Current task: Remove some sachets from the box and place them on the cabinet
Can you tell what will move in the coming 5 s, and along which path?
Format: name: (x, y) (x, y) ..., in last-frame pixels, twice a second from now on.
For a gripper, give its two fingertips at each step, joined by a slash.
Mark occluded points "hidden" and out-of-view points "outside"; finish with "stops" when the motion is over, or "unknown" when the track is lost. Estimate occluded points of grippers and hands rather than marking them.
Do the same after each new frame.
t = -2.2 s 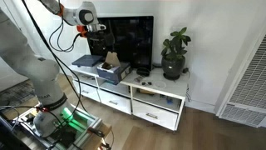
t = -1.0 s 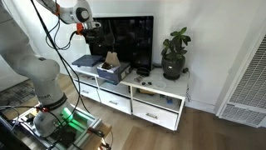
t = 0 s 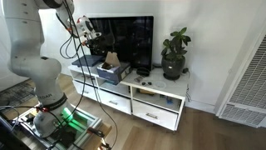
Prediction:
gripper: (104, 54)/(100, 55) (107, 58)/(103, 58) (108, 59)/(104, 59) (110, 63)/(106, 64) (112, 65)/(108, 66) (113, 67)/(110, 69) (114, 69)/(112, 71) (115, 71)/(114, 72) (115, 72)/(114, 72) (113, 69)/(113, 69) (110, 65)/(110, 65)

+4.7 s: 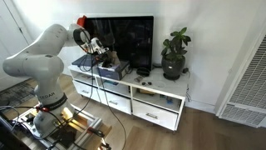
silver sachet: (110, 67) (109, 66) (109, 64) (109, 62) (109, 60) (116, 61) (123, 64) (125, 66) (129, 69) (132, 72) (135, 75)
gripper: (112, 66)/(112, 66) (110, 65)/(110, 65) (109, 61)/(109, 61) (109, 57)/(109, 57) (109, 57)/(109, 57) (116, 58)/(116, 58) (123, 61)/(123, 61) (123, 62)/(123, 62) (129, 66)/(129, 66) (133, 69)/(133, 69) (135, 72)/(135, 72)

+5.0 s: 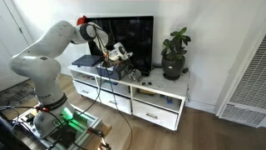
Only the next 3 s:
gripper: (135, 72)/(135, 72) (137, 73)/(137, 73) (137, 72)/(136, 72) (133, 68)/(129, 67) (130, 64)/(125, 63) (126, 57)/(121, 55) (118, 54)/(112, 52)

